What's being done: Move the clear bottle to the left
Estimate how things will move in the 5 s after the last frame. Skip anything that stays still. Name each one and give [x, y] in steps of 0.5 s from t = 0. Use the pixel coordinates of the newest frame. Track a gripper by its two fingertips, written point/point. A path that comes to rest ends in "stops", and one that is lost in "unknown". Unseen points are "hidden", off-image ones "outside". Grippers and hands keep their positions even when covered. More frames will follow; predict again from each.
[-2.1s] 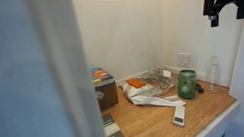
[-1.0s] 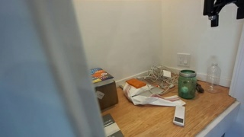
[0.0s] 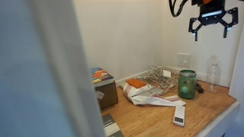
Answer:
gripper: [224, 38]/[198, 41] [211, 46]/[192, 44] [208, 50]/[191, 47] [209, 51]/[192, 48] [214, 57]/[198, 54] [215, 60]/[200, 57] [216, 61]/[201, 58] [215, 63]/[203, 60] [214, 63]/[205, 61] [217, 64]/[206, 61] [219, 64]/[207, 61]

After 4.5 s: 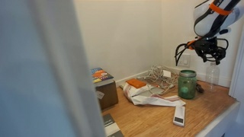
clear plastic bottle: [212, 77] [212, 77] [213, 77] [213, 77] [213, 76] [210, 69] [204, 57] [193, 53] [182, 52] [172, 50] [168, 52]
gripper: [217, 64]/[206, 61] [219, 64]/[207, 61] [219, 65]/[208, 63] [217, 65]/[210, 64] [216, 65]/[211, 64] [213, 57]/[209, 56] [210, 44]/[205, 43] [203, 38]/[198, 37] [194, 35]/[188, 34] [185, 36]/[179, 35] [183, 36]/[178, 35]

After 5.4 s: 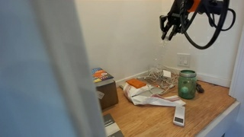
clear plastic bottle: [161, 56] [150, 63] [139, 68] [135, 71] [130, 75] [123, 85] [121, 91] [118, 96] [116, 99] [115, 100] [115, 101]
gripper: [168, 39]/[163, 39] [154, 45]/[149, 45] [142, 47]/[138, 48] [142, 47]/[138, 48] [132, 54]/[128, 55] [122, 64]/[119, 66] [120, 71]/[117, 74] [118, 78]/[115, 81] [117, 81]/[113, 84] [116, 83]/[112, 86] [116, 83]/[110, 87]

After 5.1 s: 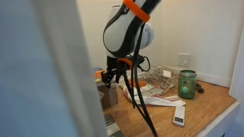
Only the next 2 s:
gripper: [116, 82]/[108, 87] [119, 74]/[107, 80] [139, 66]/[126, 69] [161, 59]/[147, 62] [170, 53]/[159, 55]

